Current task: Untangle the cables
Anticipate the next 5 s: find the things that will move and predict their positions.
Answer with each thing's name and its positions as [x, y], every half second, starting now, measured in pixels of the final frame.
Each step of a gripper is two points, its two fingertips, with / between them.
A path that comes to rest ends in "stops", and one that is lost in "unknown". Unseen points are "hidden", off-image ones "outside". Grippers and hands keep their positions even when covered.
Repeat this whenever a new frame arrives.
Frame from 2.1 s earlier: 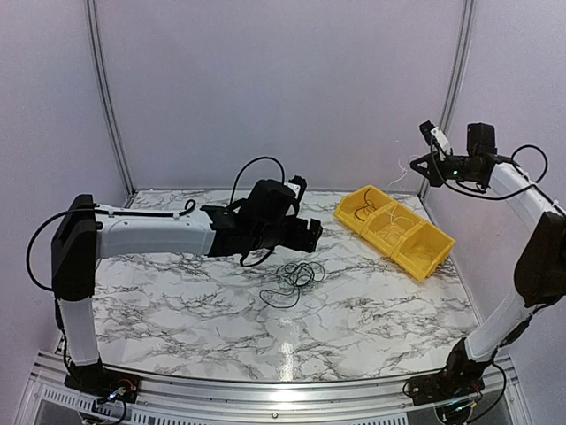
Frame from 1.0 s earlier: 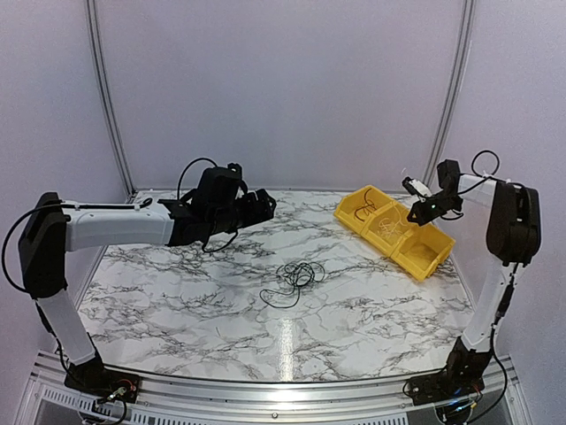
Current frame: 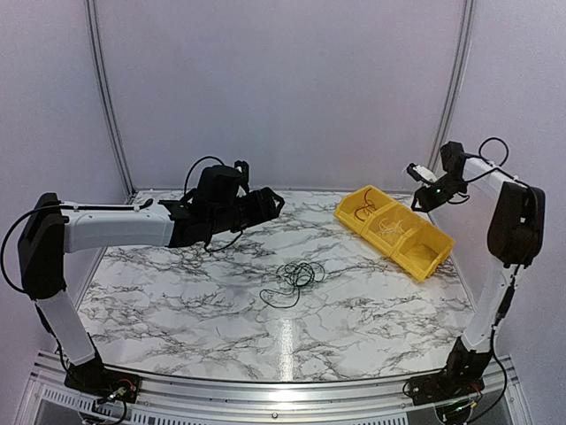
thin black cable: [301, 274] [301, 274] [301, 274] [301, 274] [301, 274] [299, 273] [301, 269] [298, 257] [298, 213] [310, 151] [339, 108]
robot's left gripper: [260, 210]/[282, 201] [259, 227]/[280, 224] [256, 240]/[278, 238] [251, 246]/[274, 244] [250, 245]/[274, 244] [258, 245]/[281, 244] [282, 261]/[302, 261] [286, 262]/[304, 261] [288, 262]/[300, 260] stops
robot's right gripper: [413, 209]/[420, 205] [391, 203]/[396, 198] [333, 254]/[335, 247] [324, 268]/[327, 262] [334, 263]/[336, 256] [322, 274]/[322, 272] [315, 264]/[315, 264] [315, 249]/[315, 249] [317, 181]/[317, 180] [346, 65]/[346, 64] [374, 47]/[374, 47]

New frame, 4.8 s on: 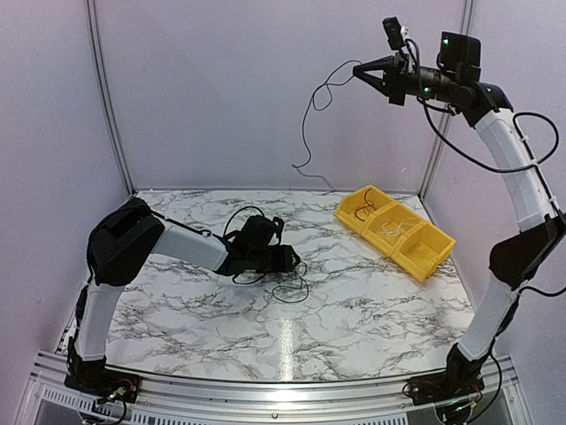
thin black cable: [321, 120] [367, 89] [371, 154] [438, 183] [428, 217] [429, 236] [426, 248] [423, 252] stops
robot's left gripper: [285, 263]/[298, 261] [282, 262]/[296, 260] [277, 246]/[293, 245] [284, 231]/[300, 230] [283, 232]/[299, 232] [255, 236]/[284, 234] [248, 230]/[279, 228] [245, 223]/[278, 224] [224, 187]/[261, 187] [236, 225]/[264, 226] [231, 246]/[257, 241]
robot's right gripper: [356, 71]/[356, 71] [386, 45]/[386, 45] [404, 110]/[404, 110] [454, 144]/[454, 144] [453, 183]/[453, 183] [456, 207]/[456, 207] [442, 234]/[442, 233] [435, 248]/[435, 248] [436, 228]/[444, 219] [359, 229]/[360, 218] [307, 275]/[306, 262]

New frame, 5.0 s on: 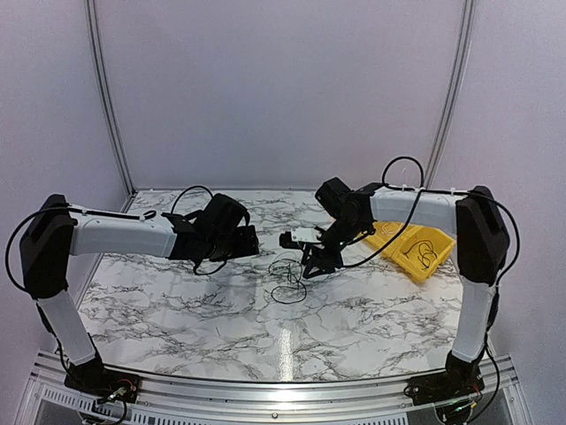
thin black cable: [287, 281] [287, 281] [273, 270] [274, 267] [280, 246] [273, 200] [263, 214] [263, 223] [262, 225] [282, 136] [260, 161]
thin white cable: [285, 272] [285, 272] [277, 274] [270, 268] [283, 251] [277, 209] [269, 223] [268, 235] [269, 233] [288, 175] [257, 197]
robot's left gripper: [230, 247]/[257, 241] [216, 260]/[243, 254] [208, 272]/[234, 269] [239, 241]/[258, 240] [265, 237]/[277, 236] [281, 255]/[287, 255] [232, 250]/[246, 250] [254, 208]/[271, 214] [275, 197]/[281, 198] [265, 243]/[269, 245] [227, 243]/[243, 247]
robot's right gripper: [305, 276]/[304, 264] [293, 293]/[290, 281] [277, 262]/[277, 262] [267, 237]/[268, 237] [270, 203]/[270, 203] [272, 138]/[272, 138] [273, 160]/[273, 160] [267, 174]/[267, 174] [268, 173]/[268, 173] [285, 77]/[285, 77] [277, 104]/[277, 104]

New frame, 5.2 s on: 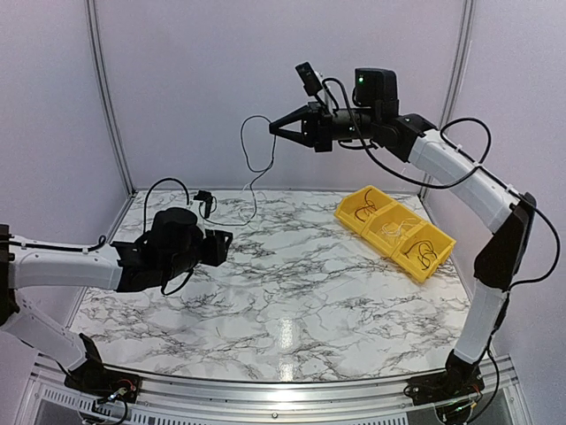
thin black cable: [249, 175] [255, 198] [253, 208] [243, 215] [247, 178] [280, 215] [267, 232] [247, 230] [243, 187] [259, 146] [301, 124]
thin white cable: [241, 210] [263, 238] [244, 249] [219, 264] [211, 255] [284, 269] [275, 262] [257, 254] [260, 254] [259, 251] [263, 258]
robot's left gripper: [214, 234]/[232, 237] [226, 210]/[248, 216] [191, 232]/[216, 240] [143, 276]/[171, 284] [144, 288]/[175, 295] [165, 276]/[193, 281] [220, 235]/[242, 242] [240, 222]/[263, 229] [259, 223]/[268, 225] [266, 248]/[270, 249] [250, 268]/[258, 270]
robot's right gripper: [272, 129]/[272, 129] [265, 160]/[265, 160] [264, 175]/[264, 175] [263, 175]/[263, 175] [275, 124]/[275, 124] [280, 168]/[280, 168] [262, 186]/[262, 186] [253, 177]/[253, 177] [252, 143]/[252, 143] [270, 58]/[270, 58] [327, 38]/[327, 38]

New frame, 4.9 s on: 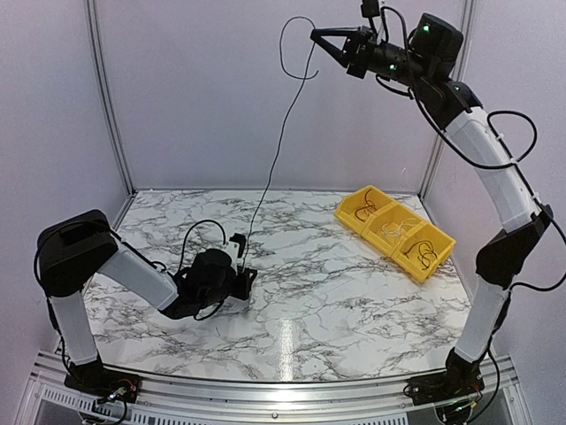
thin black cable: [281, 133] [360, 98] [408, 90] [338, 123] [285, 190] [279, 197] [273, 204] [274, 207] [345, 94] [412, 107] [415, 121]
thin white cable: [248, 276] [311, 203] [423, 182] [310, 230] [263, 268] [249, 280] [232, 271] [229, 268] [217, 266] [219, 265] [228, 262]
robot's left gripper: [249, 271]/[256, 273] [243, 276]/[252, 278] [244, 264]/[261, 269] [255, 234]/[278, 241] [246, 255]/[268, 261] [225, 249]/[247, 250] [198, 276]/[219, 273] [210, 273]/[214, 272] [204, 277]/[204, 277] [209, 275]/[213, 273] [219, 273]/[220, 273]
robot's right gripper: [314, 35]/[314, 35] [398, 14]/[398, 14] [416, 12]/[416, 12] [359, 36]/[359, 36] [295, 146]/[295, 146] [297, 140]/[297, 140] [297, 140]/[297, 140] [298, 145]/[298, 145] [405, 12]/[405, 12] [410, 48]/[410, 48] [440, 58]/[440, 58]

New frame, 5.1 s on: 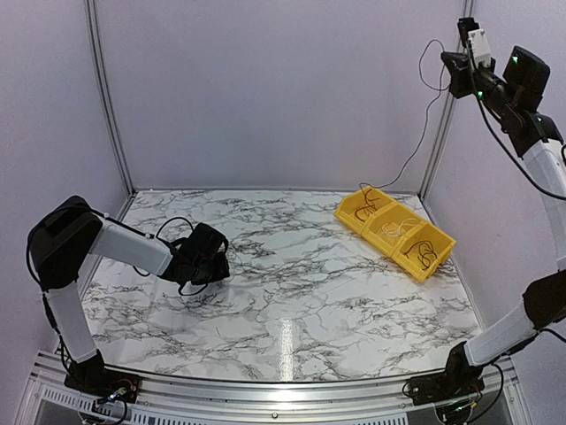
thin black cable: [416, 124] [444, 145] [449, 192] [441, 216] [430, 236] [422, 237] [421, 244] [423, 251] stops
thin white cable: [230, 261] [233, 260] [233, 260] [233, 260] [233, 260] [235, 260] [236, 260] [241, 266] [251, 279] [276, 264] [282, 265]
robot's left gripper: [221, 273]/[221, 272] [225, 271]/[225, 271] [225, 271]/[225, 271] [224, 272]/[225, 272] [225, 273]/[225, 273] [227, 272]/[227, 272] [228, 272]/[228, 272] [228, 273]/[228, 273] [244, 284]/[244, 284] [268, 269]/[268, 269] [272, 270]/[272, 270]
robot's right gripper: [443, 56]/[443, 56] [465, 61]/[465, 61] [467, 128]/[467, 128] [451, 170]/[451, 170] [433, 209]/[433, 209] [420, 207]/[420, 207] [427, 223]/[427, 223] [432, 242]/[441, 241] [419, 205]/[428, 203] [329, 233]/[332, 222] [297, 244]/[299, 234]

